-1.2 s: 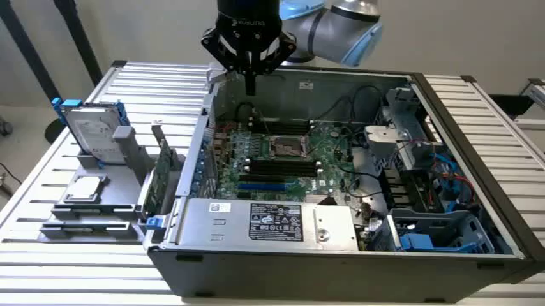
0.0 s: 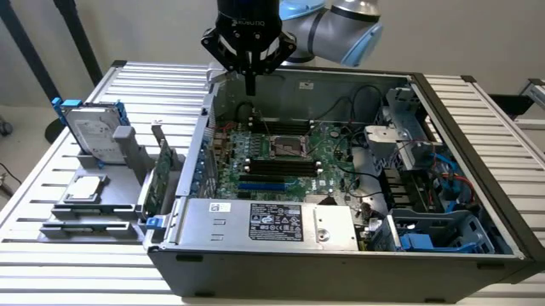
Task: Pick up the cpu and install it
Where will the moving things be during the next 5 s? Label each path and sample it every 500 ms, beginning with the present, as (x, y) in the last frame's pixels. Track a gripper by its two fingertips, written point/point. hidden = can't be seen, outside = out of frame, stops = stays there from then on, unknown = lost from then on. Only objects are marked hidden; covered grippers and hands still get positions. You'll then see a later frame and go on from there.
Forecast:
gripper: (253, 91)/(253, 91) (248, 91)/(247, 91) (233, 91)/(233, 91) (219, 91)/(218, 91) (204, 92)/(204, 92) (190, 94)/(190, 94) (176, 96)/(175, 96) (161, 98)/(161, 98) (147, 101)/(147, 101) (134, 103)/(133, 103) (120, 105)/(119, 105)

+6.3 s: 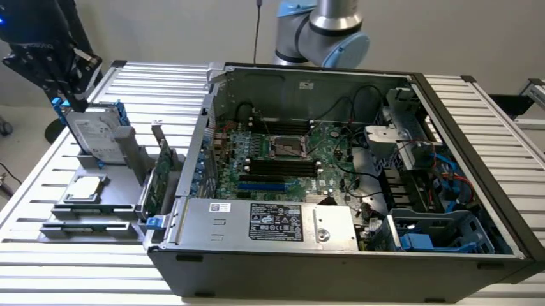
gripper: (84, 109)/(83, 109) (69, 110)/(69, 110) (61, 111)/(61, 111) (60, 111)/(60, 111) (60, 112)/(60, 112) (60, 112)/(60, 112) (60, 112)/(60, 112) (60, 112)/(59, 112) (67, 112)/(54, 112) (75, 116)/(48, 115) (79, 121)/(47, 120)

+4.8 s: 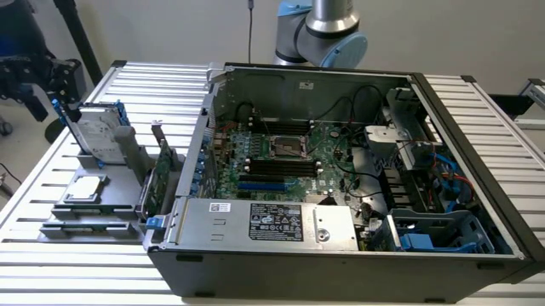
gripper: (78, 119)/(46, 118) (79, 125)/(48, 124) (79, 130)/(48, 129) (79, 136)/(48, 135) (79, 141)/(48, 140) (79, 146)/(49, 146) (80, 151)/(50, 150) (82, 156)/(52, 155) (84, 160)/(54, 159) (85, 164)/(56, 164) (87, 168)/(58, 168)

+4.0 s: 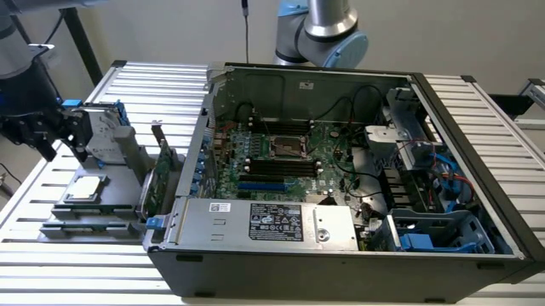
gripper: (84, 160)/(54, 159) (85, 164)/(56, 164) (87, 168)/(58, 168) (88, 173)/(60, 172) (89, 178)/(61, 177) (90, 180)/(62, 179) (91, 180)/(62, 180) (91, 181)/(63, 181) (93, 181)/(61, 181) (96, 183)/(61, 183) (97, 185)/(63, 185)

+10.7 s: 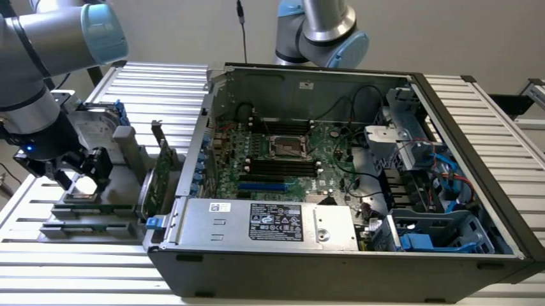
silver square CPU: (85, 187) (85, 187) (85, 187) (85, 187) (85, 187) (85, 187) (84, 186) (83, 184) (79, 176) (74, 169) (69, 161)
gripper: (103, 189)/(70, 189) (103, 189)/(70, 188) (103, 189)/(71, 189) (102, 189)/(73, 189) (101, 189)/(73, 189) (100, 189)/(75, 189) (99, 189)/(75, 189) (98, 187)/(73, 187) (94, 181)/(69, 181) (89, 173)/(63, 173) (85, 165)/(58, 164)

